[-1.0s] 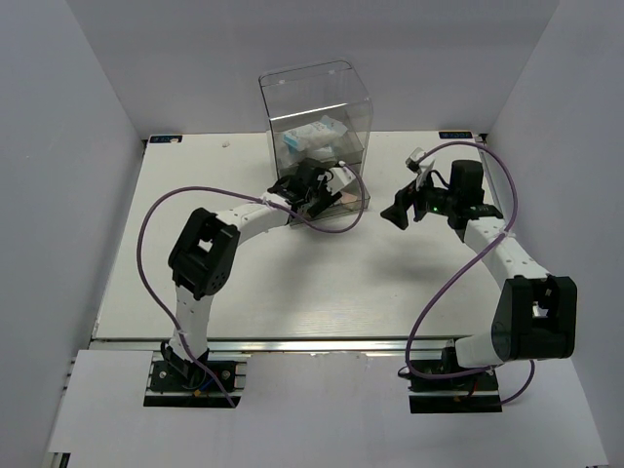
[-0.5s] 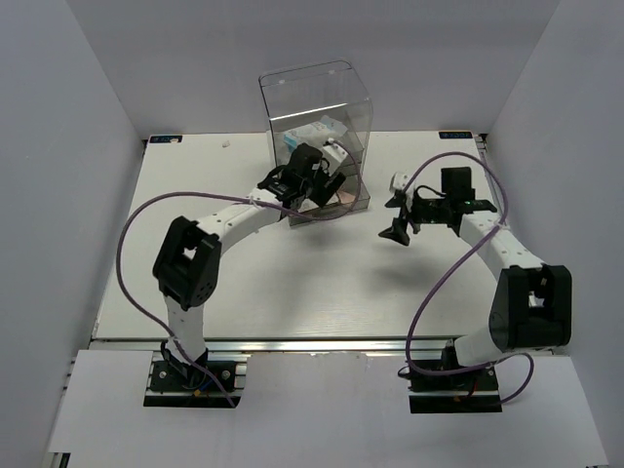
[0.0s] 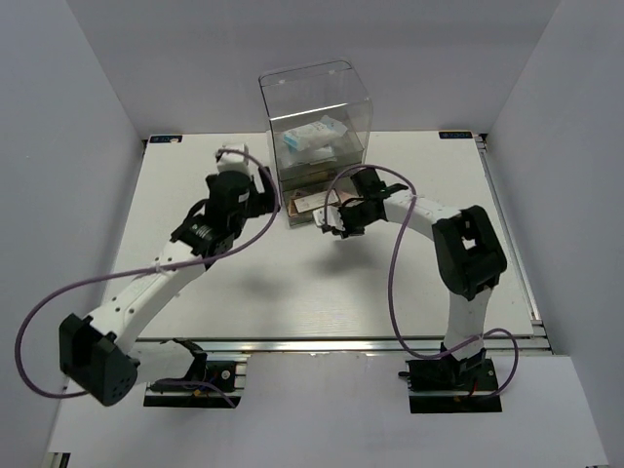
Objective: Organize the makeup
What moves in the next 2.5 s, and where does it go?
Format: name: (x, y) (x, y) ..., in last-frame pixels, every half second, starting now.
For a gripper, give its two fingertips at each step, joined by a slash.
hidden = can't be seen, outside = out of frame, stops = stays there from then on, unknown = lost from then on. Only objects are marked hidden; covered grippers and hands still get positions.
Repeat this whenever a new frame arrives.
clear organizer drawer with makeup: (327, 201) (320, 182) (317, 177) stops
robot's left gripper: (241, 195)/(274, 191) (217, 228)/(247, 215) (214, 235)/(243, 219) (223, 233)/(251, 219) (231, 232)/(259, 219) (232, 232)/(259, 220)
robot's right gripper: (334, 234)/(334, 234) (327, 215)/(324, 189) (325, 213)/(323, 186) (336, 220)/(344, 192) (358, 186)/(379, 172) (380, 188)/(407, 177)

